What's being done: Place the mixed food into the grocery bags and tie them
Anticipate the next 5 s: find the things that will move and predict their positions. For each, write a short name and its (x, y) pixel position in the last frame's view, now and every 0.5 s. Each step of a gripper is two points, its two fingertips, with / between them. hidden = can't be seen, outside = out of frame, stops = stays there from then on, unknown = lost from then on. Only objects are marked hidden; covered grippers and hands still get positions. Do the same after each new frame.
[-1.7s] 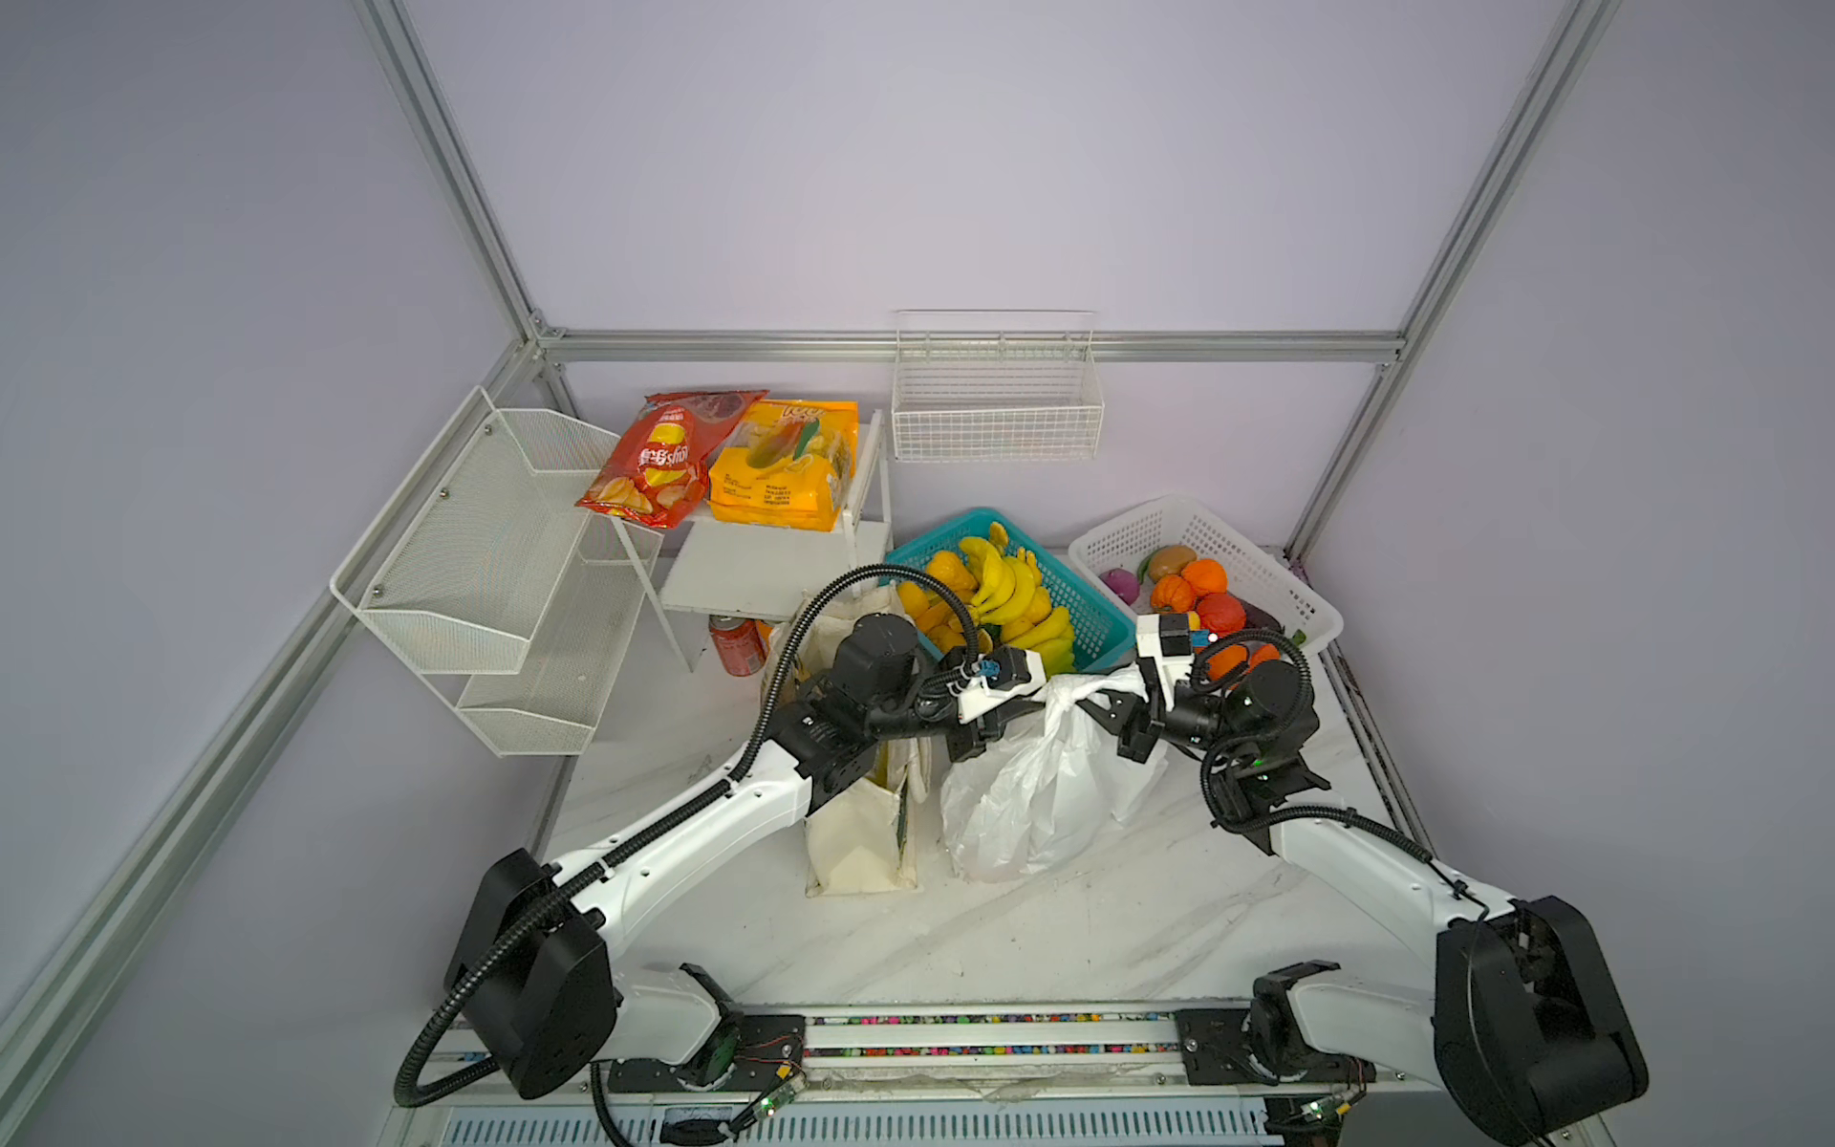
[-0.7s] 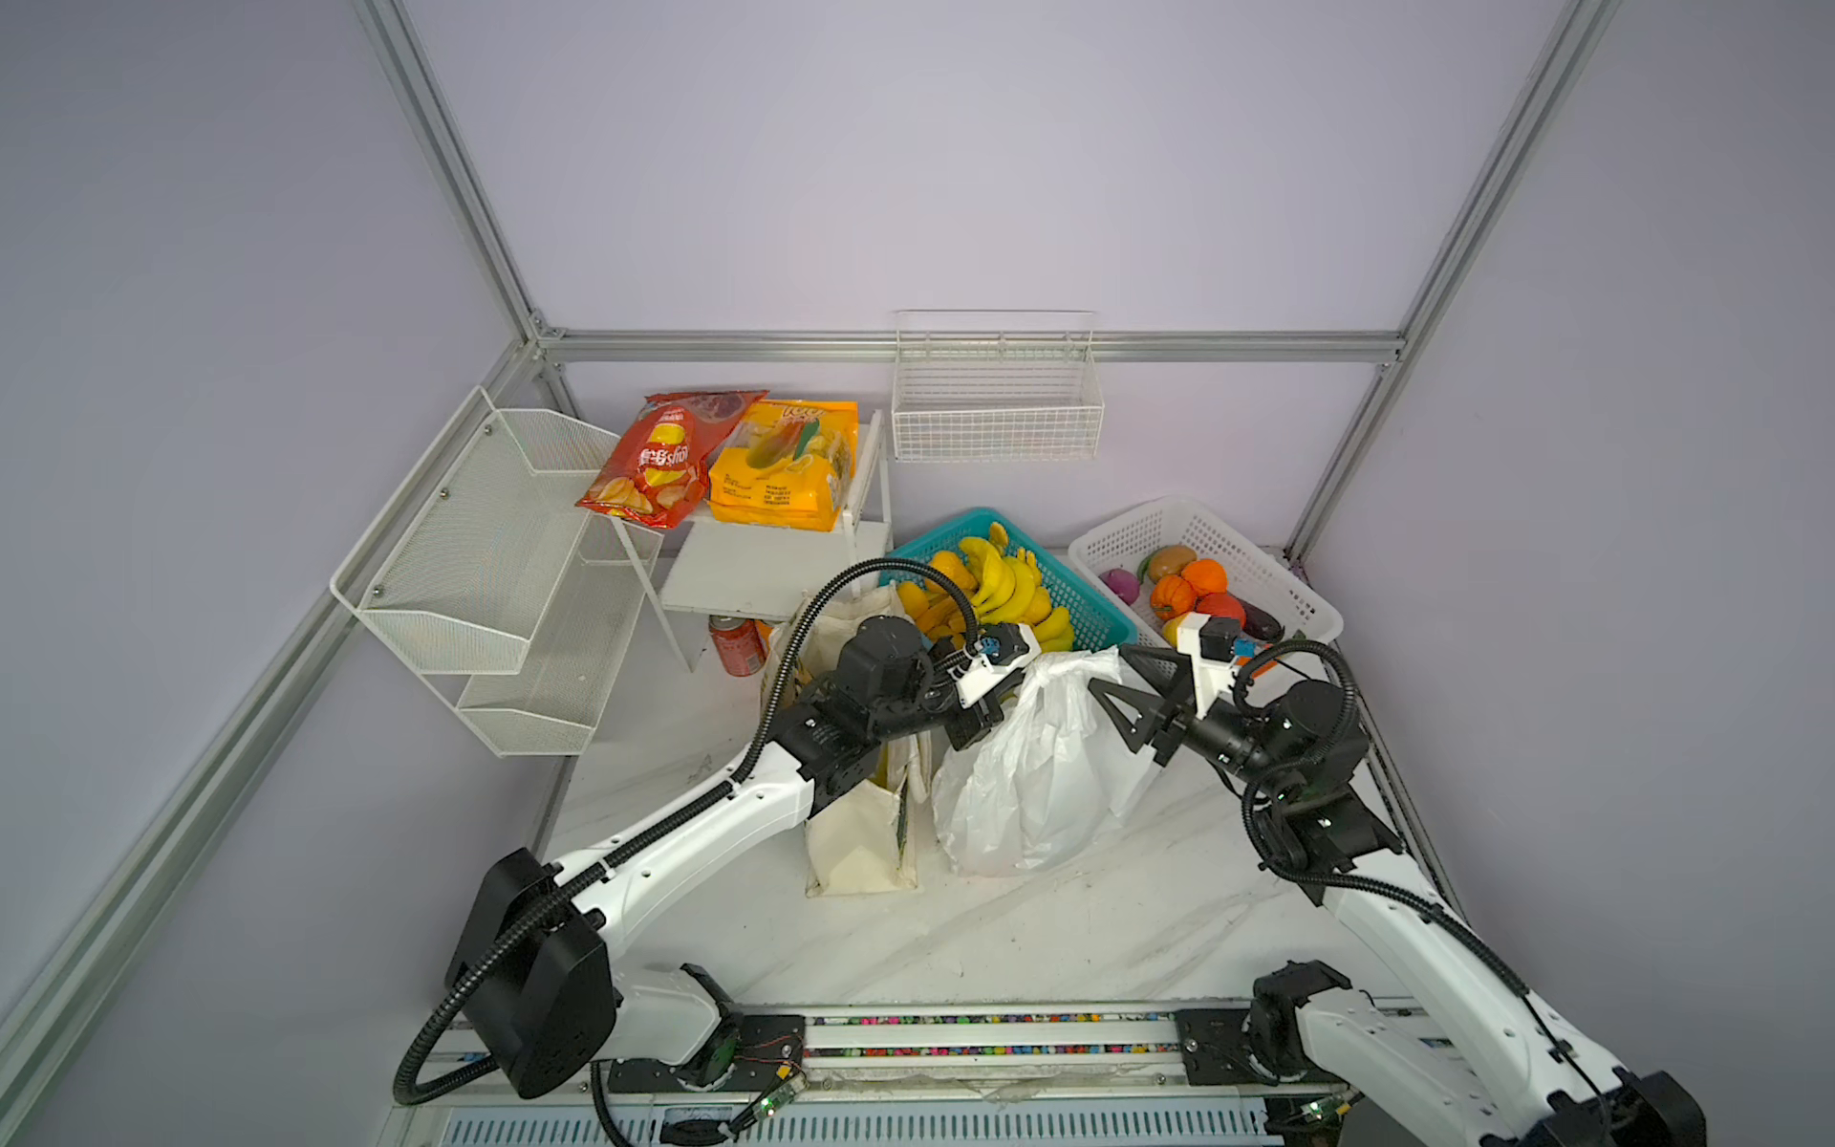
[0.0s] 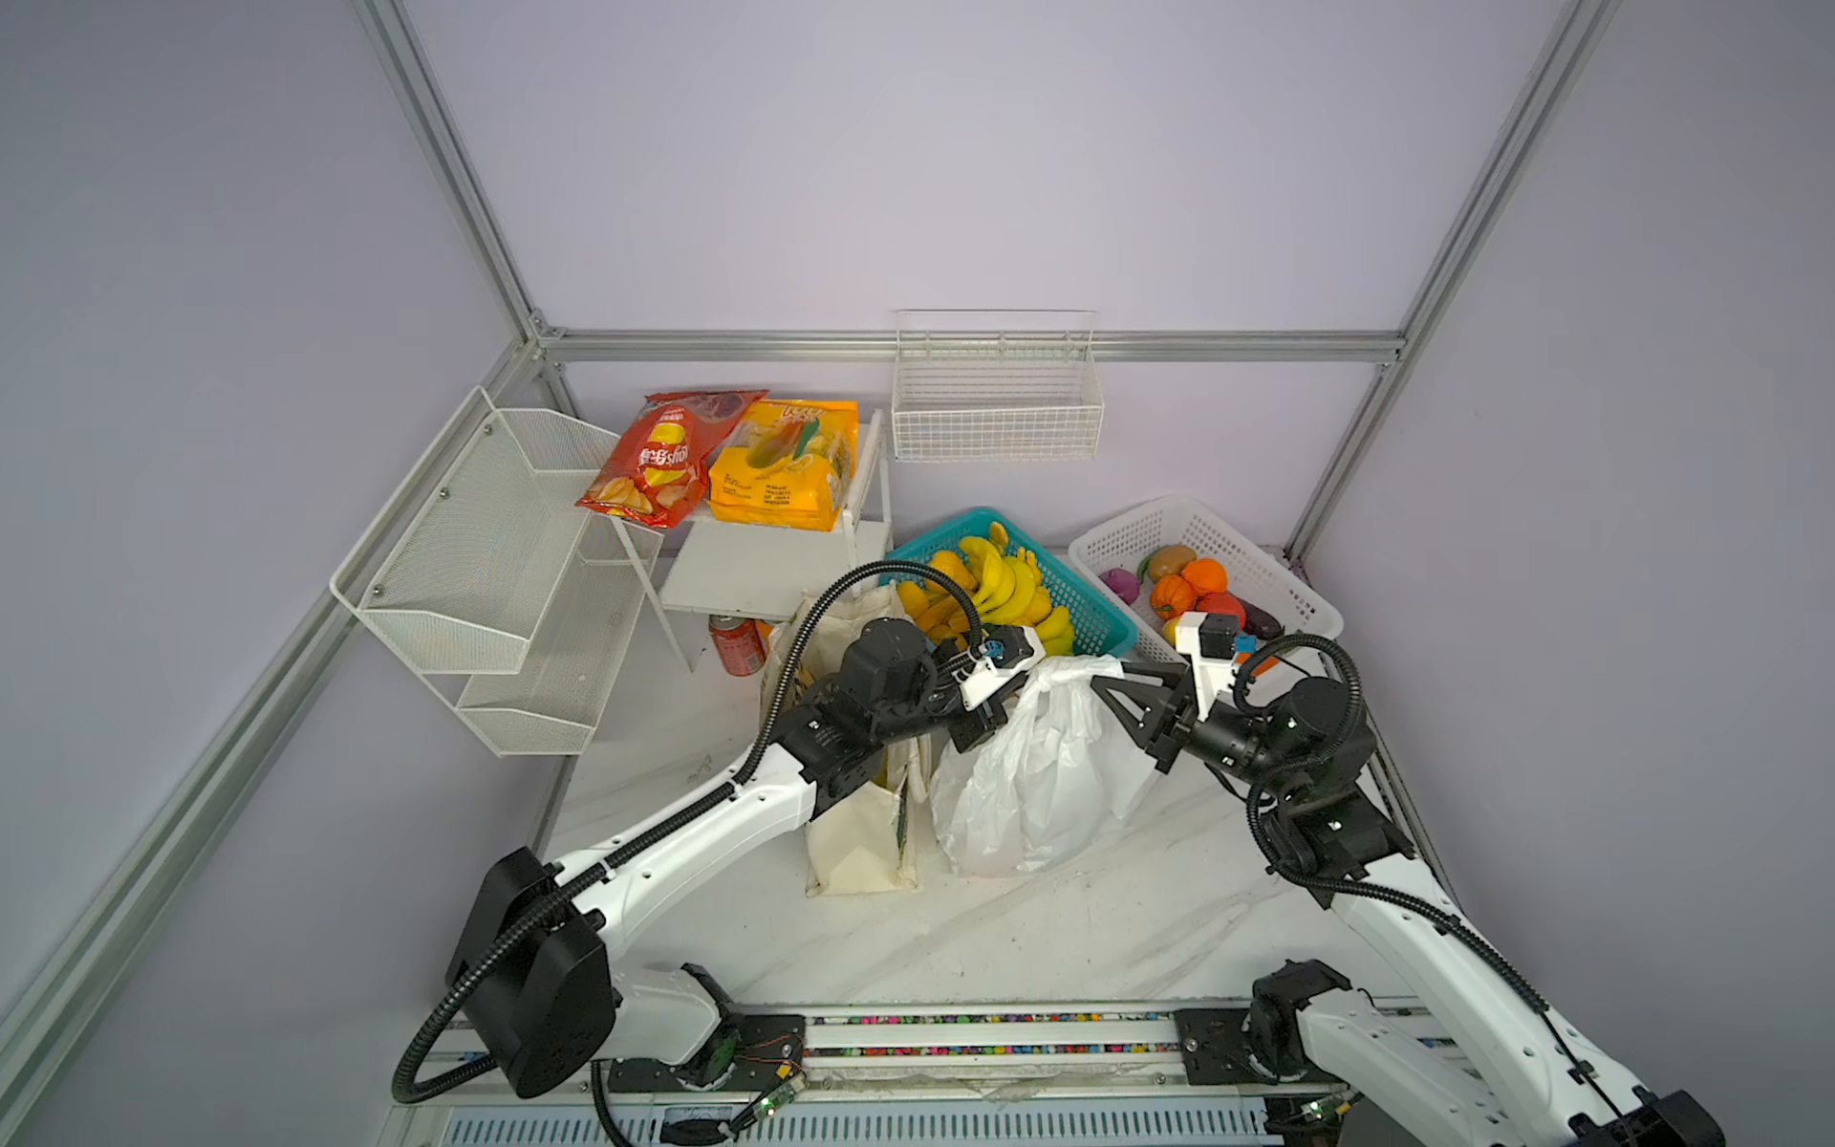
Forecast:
robot's left gripper: (1032, 675)/(1033, 678) (1014, 656)/(1016, 659) (986, 645)/(988, 648) (982, 654)/(983, 657) (986, 650)/(994, 681) (996, 642)/(1002, 688) (1011, 659)/(1011, 694) (1016, 633)/(1017, 636) (1000, 630)/(1000, 633) (984, 623)/(985, 625) (980, 630)/(980, 632)
robot's right gripper: (1095, 680)/(1103, 669) (1106, 682)/(1106, 682) (1116, 703)/(1117, 703) (1123, 717)/(1124, 717) (1116, 717)/(1117, 717) (1113, 718)/(1114, 717) (1114, 715)/(1115, 714) (1131, 717)/(1132, 717) (1160, 741)/(1161, 741) (1187, 756)/(1188, 757) (1192, 753)/(1193, 754)

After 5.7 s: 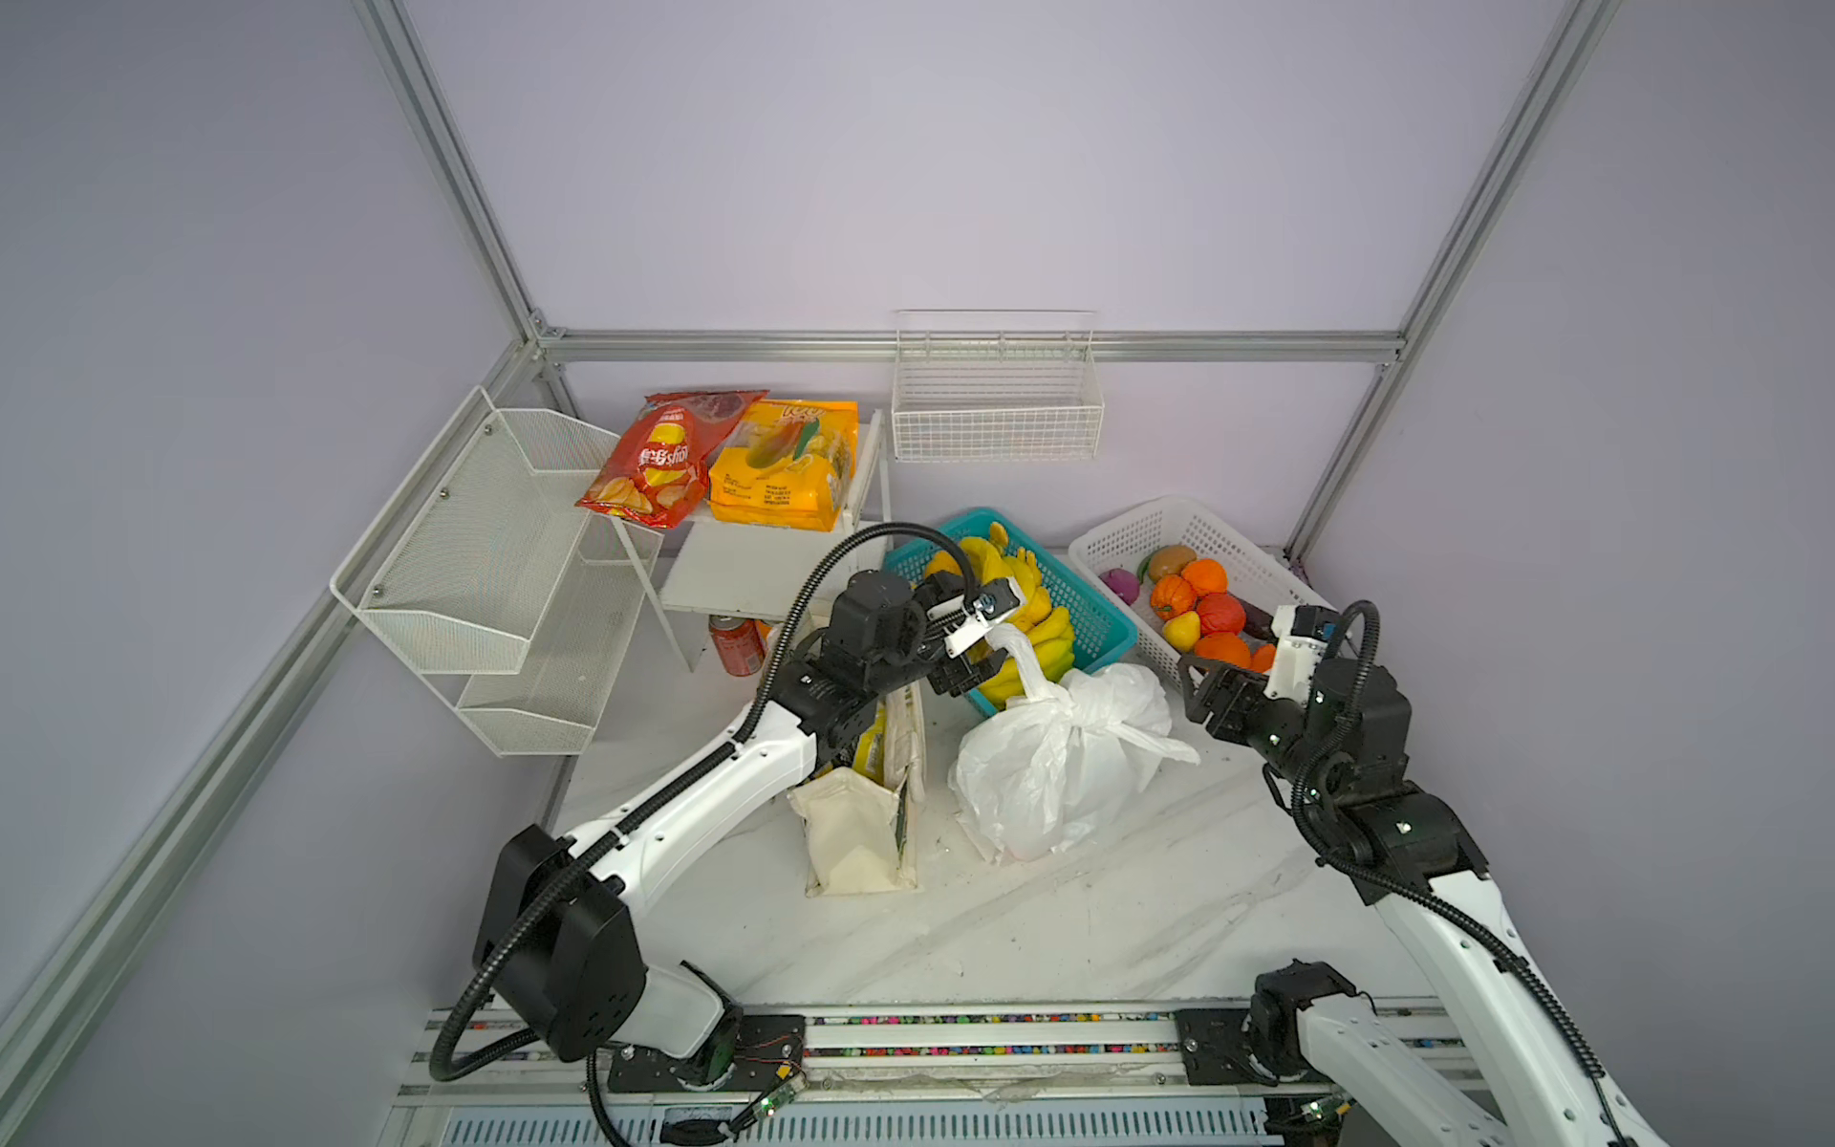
white plastic bag: (1061, 760) (1044, 803) (1029, 822) (1015, 832) (1032, 834) (1045, 802) (966, 672) (869, 598) (834, 645) (831, 659) (836, 664)
robot's left gripper: (980, 585)/(1012, 643) (981, 614)/(1037, 680) (959, 661)/(976, 741) (977, 627)/(1003, 714) (1045, 740)/(1050, 828) (1051, 801)/(1053, 814) (990, 597)/(993, 599) (813, 548)/(818, 548) (816, 620)/(820, 620) (790, 655)/(793, 655) (842, 695)/(845, 695)
robot's right gripper: (1184, 660)/(1233, 673) (1144, 643)/(1196, 651) (1036, 756)/(1074, 741) (1047, 763)/(1081, 760) (1128, 670)/(1161, 677) (1161, 653)/(1195, 661) (1266, 559)/(1308, 571) (1078, 618)/(1111, 610) (901, 739)/(931, 723) (902, 723)/(913, 719) (913, 713)/(914, 713)

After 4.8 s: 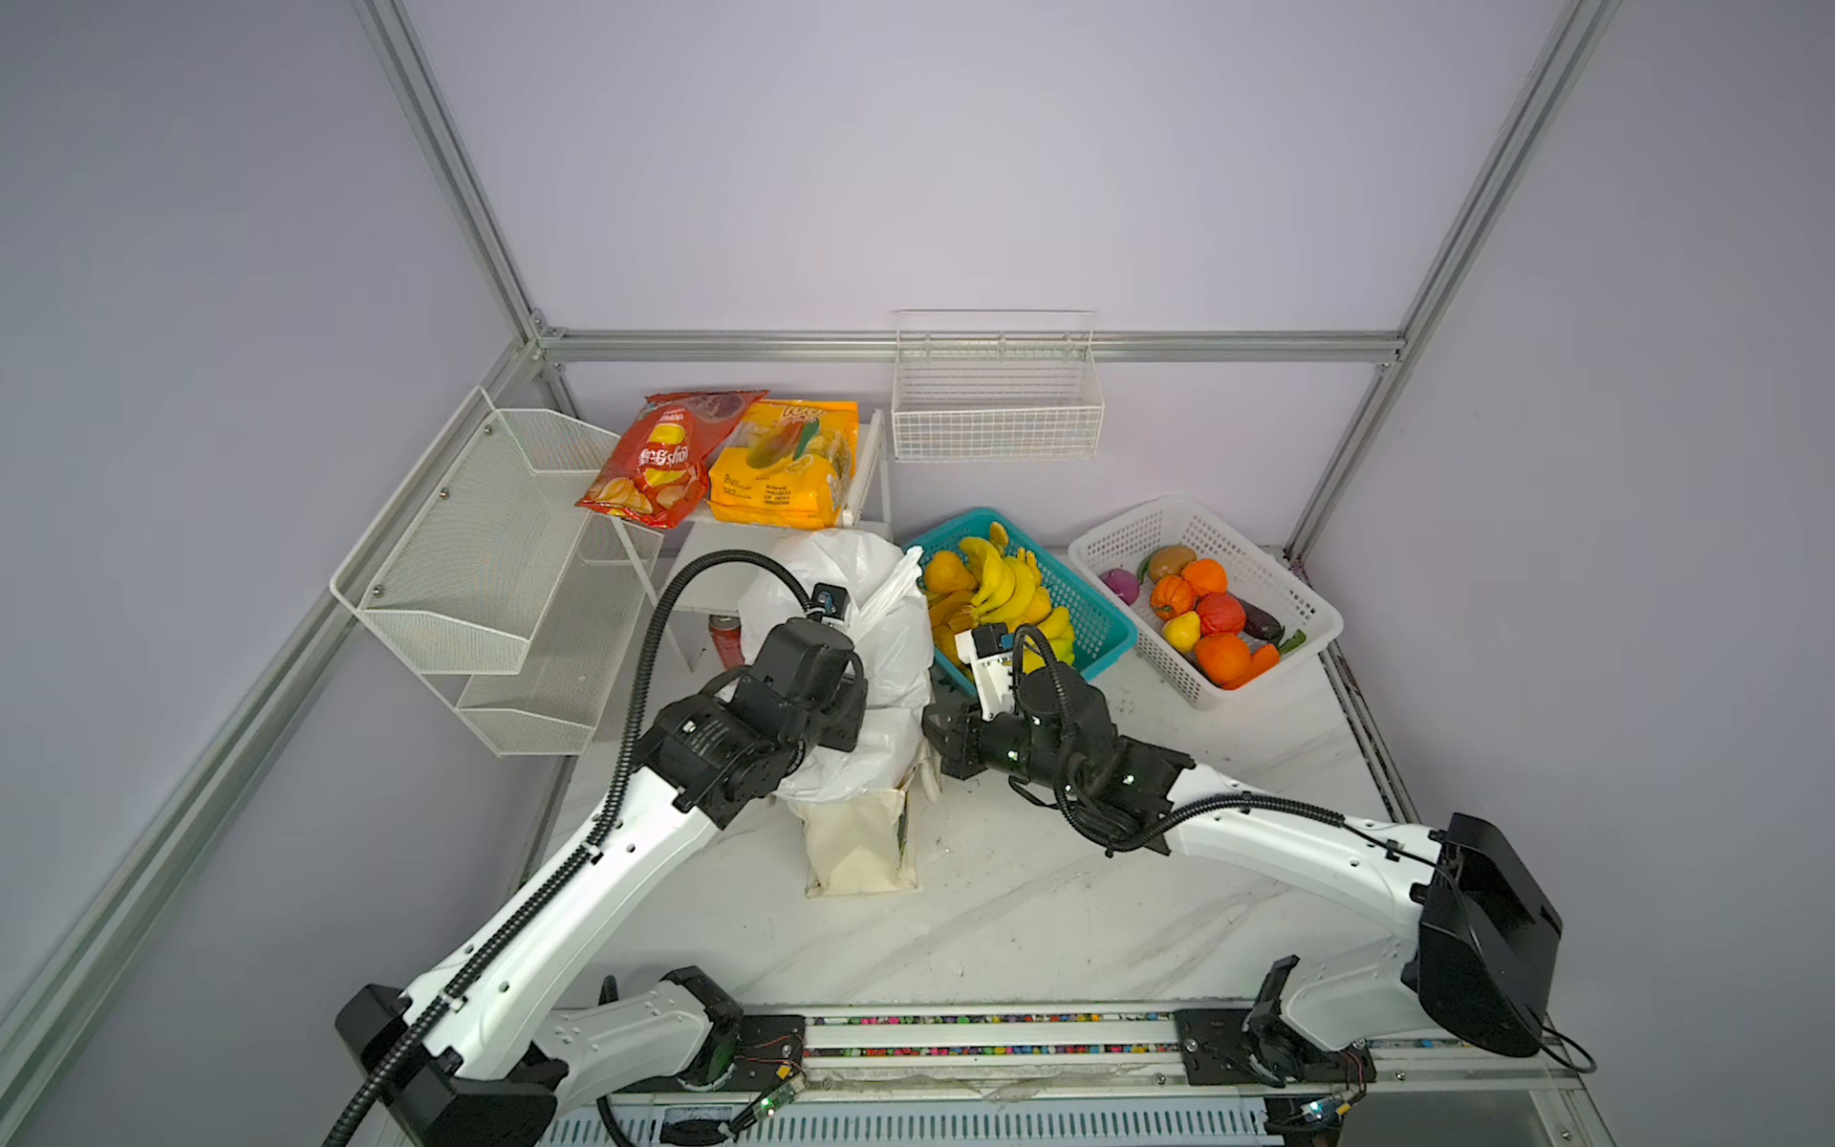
white plastic bag: (840, 662) (830, 666) (830, 672) (836, 677) (843, 683) (848, 687) (853, 695) (857, 695) (880, 702) (910, 713) (943, 726)
cream canvas tote bag: (852, 754) (850, 758) (849, 760) (849, 760) (849, 760) (851, 760) (854, 760) (857, 760) (884, 760) (921, 760) (961, 764)
robot's left gripper: (833, 684)/(836, 684) (821, 697)/(824, 697) (855, 737)/(857, 738) (833, 721)/(880, 733) (795, 630)/(859, 642) (806, 600)/(854, 606) (816, 684)/(858, 687) (813, 680)/(870, 681) (765, 650)/(837, 649) (747, 659)/(822, 660) (749, 663)/(825, 666)
robot's right gripper: (912, 714)/(913, 714) (921, 707)/(922, 707) (922, 703)/(923, 703) (931, 676)/(932, 675) (914, 691)/(938, 684) (925, 697)/(927, 696) (928, 695)/(929, 695) (932, 695)/(937, 693) (916, 685)/(949, 676) (947, 692)/(949, 692) (1057, 669)/(1059, 668)

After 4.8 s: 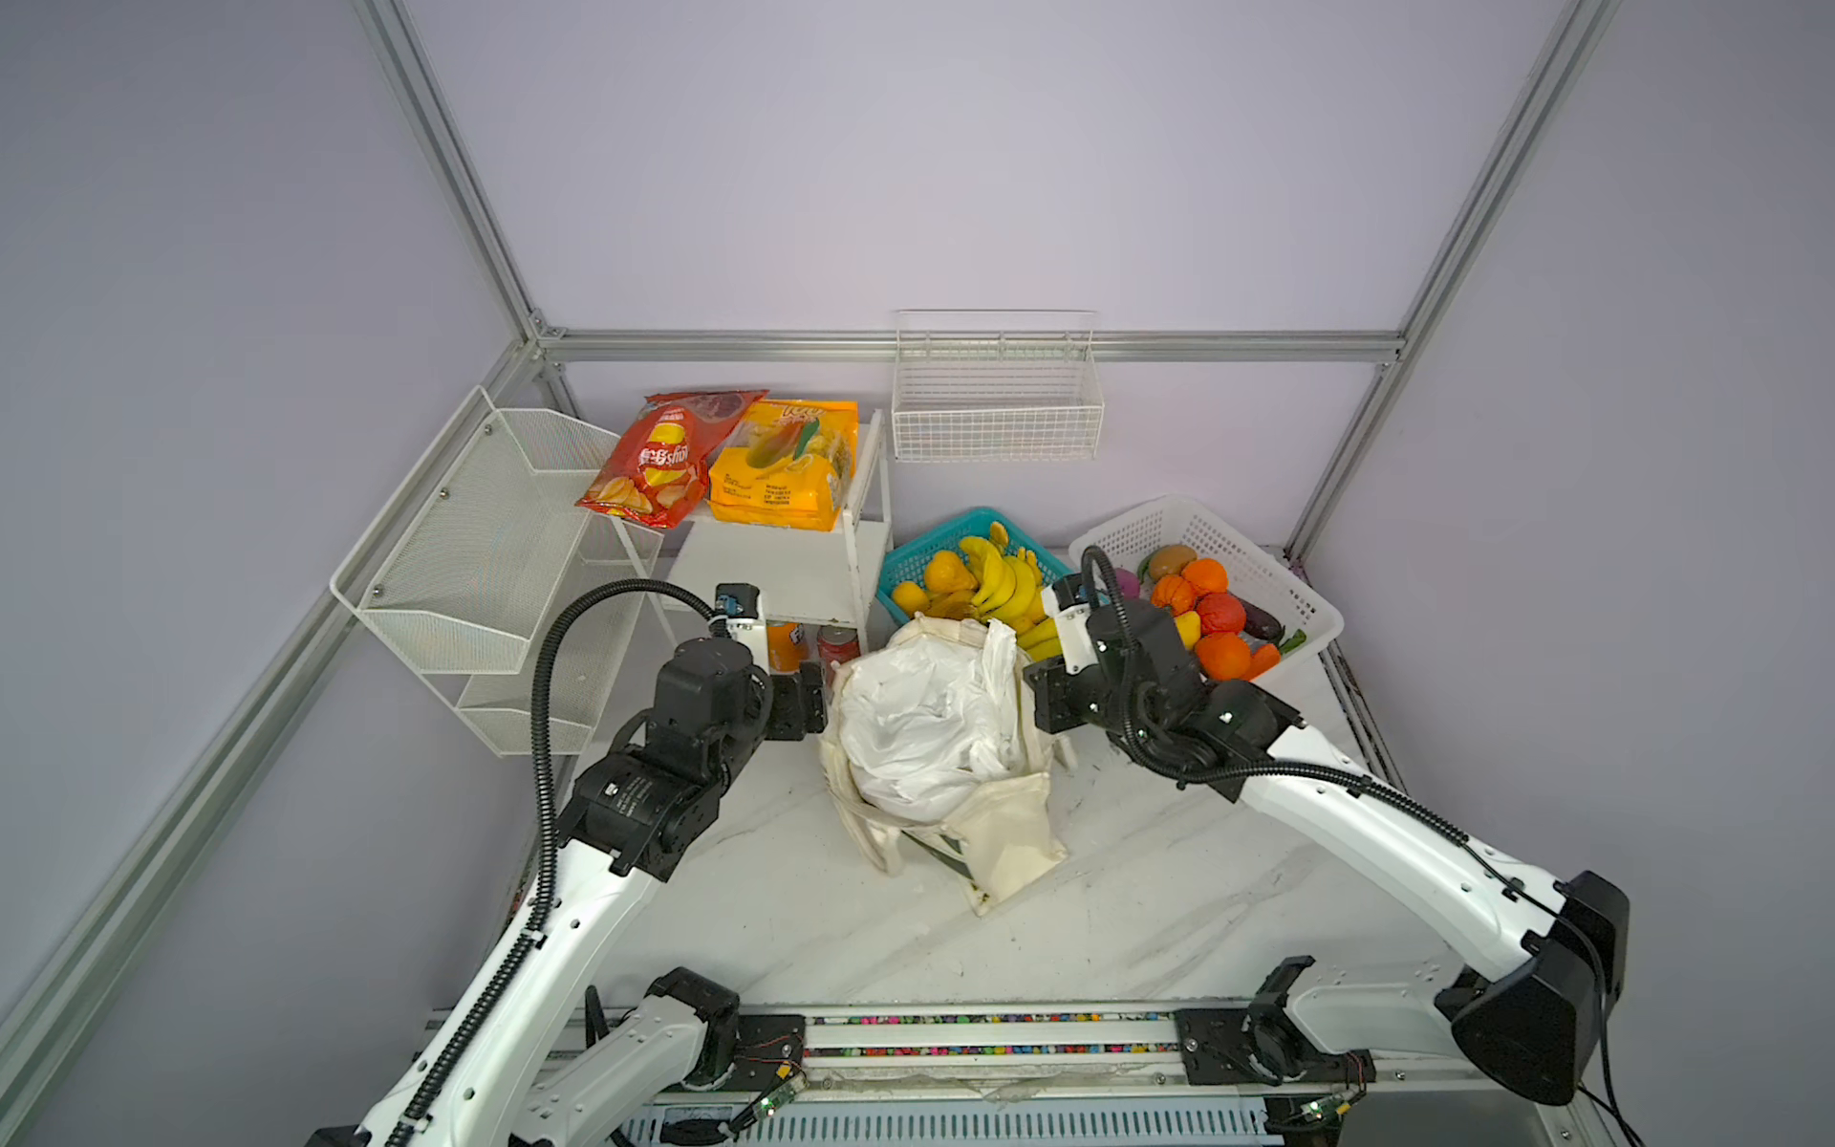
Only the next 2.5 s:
white plastic bag: (929, 720) (965, 736) stops
cream canvas tote bag: (943, 760) (986, 771) stops
robot's left gripper: (747, 662)/(823, 665) (743, 652)/(822, 650) (695, 649)/(775, 628) (695, 708)/(768, 698) stops
robot's right gripper: (1026, 672)/(1028, 672) (1071, 661)/(1085, 657) (1136, 586)/(1211, 586) (1186, 697)/(1257, 708) (1173, 670)/(1240, 679) (1173, 668)/(1240, 676)

